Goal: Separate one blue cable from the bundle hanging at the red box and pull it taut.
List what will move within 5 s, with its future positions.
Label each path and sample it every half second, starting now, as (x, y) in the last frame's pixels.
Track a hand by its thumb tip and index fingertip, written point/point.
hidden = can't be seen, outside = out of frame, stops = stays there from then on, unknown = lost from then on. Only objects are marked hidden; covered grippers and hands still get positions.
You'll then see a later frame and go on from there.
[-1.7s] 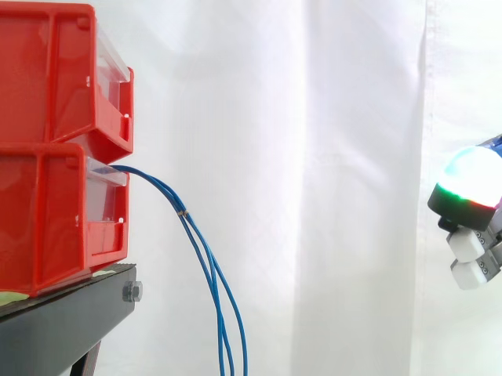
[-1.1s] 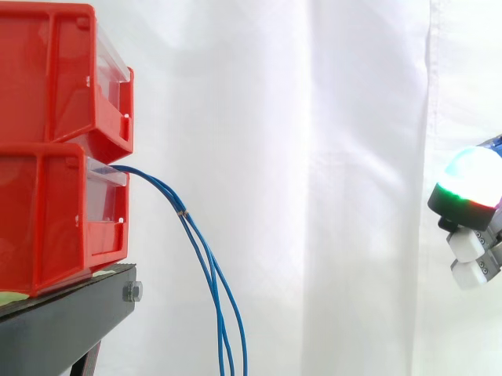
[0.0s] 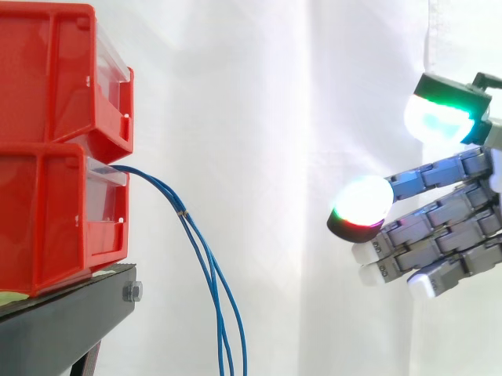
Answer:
single blue cable: (197, 249) (197, 249) (197, 249) (197, 248) (199, 244) (216, 236) (232, 226) (237, 220) (229, 230) (208, 243) (199, 246)
tied pair of blue cables: (203, 242) (203, 242) (203, 242) (203, 241) (205, 237) (219, 226) (232, 218) (238, 218) (231, 229) (219, 238) (216, 238)
five-fingered robot hand: (425, 130)/(355, 193) (351, 175)/(279, 237) (277, 220)/(202, 280) (249, 219)/(167, 279) (249, 191)/(159, 250) (245, 185)/(173, 230) (238, 188)/(190, 215) (236, 192)/(197, 213) (239, 207)/(198, 240) (237, 238)/(196, 270) (232, 233)/(188, 264)

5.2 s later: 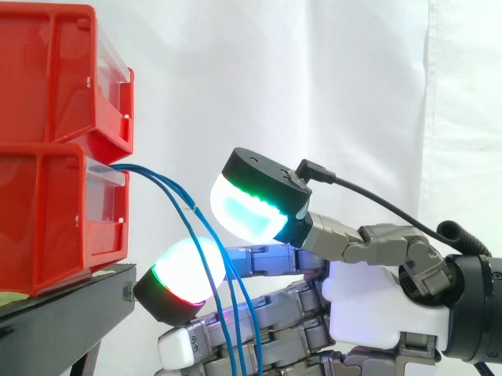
single blue cable: (198, 245) (199, 240) (204, 240) (204, 241) (206, 242) (203, 244) (204, 243) (203, 244) (201, 244) (219, 241) (226, 238)
tied pair of blue cables: (216, 237) (219, 235) (222, 234) (220, 235) (224, 237) (221, 237) (224, 237) (224, 236) (219, 236) (209, 240) (204, 241)
five-fingered robot hand: (229, 225)/(184, 256) (217, 222)/(180, 240) (216, 219)/(184, 237) (219, 240)/(185, 242) (227, 202)/(191, 248) (224, 234)/(198, 252) (230, 220)/(200, 252) (227, 228)/(203, 252) (227, 234)/(204, 253) (232, 230)/(205, 256) (235, 241)/(206, 261)

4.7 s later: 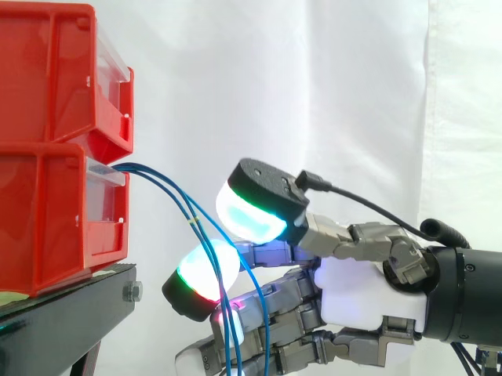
single blue cable: (228, 239) (225, 238) (221, 237) (228, 238) (258, 223) (264, 219) (266, 219) (269, 219) (270, 216) (271, 219) (273, 223)
five-fingered robot hand: (235, 227)/(206, 258) (236, 251)/(206, 262) (237, 274)/(206, 267) (248, 238)/(225, 297) (268, 210)/(251, 248) (269, 200)/(251, 238) (268, 205)/(251, 236) (267, 210)/(251, 233) (262, 202)/(250, 230) (261, 205)/(251, 232) (262, 209)/(253, 235)

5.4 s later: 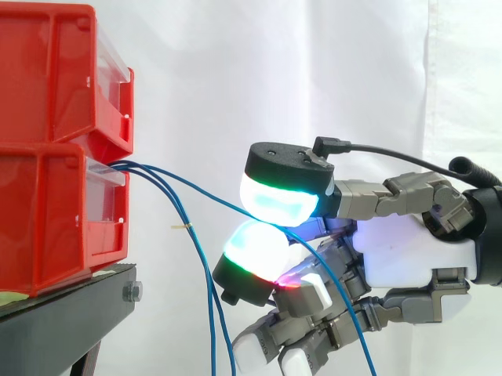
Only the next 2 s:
robot's hand: (299, 253) (291, 254) (290, 255) stops

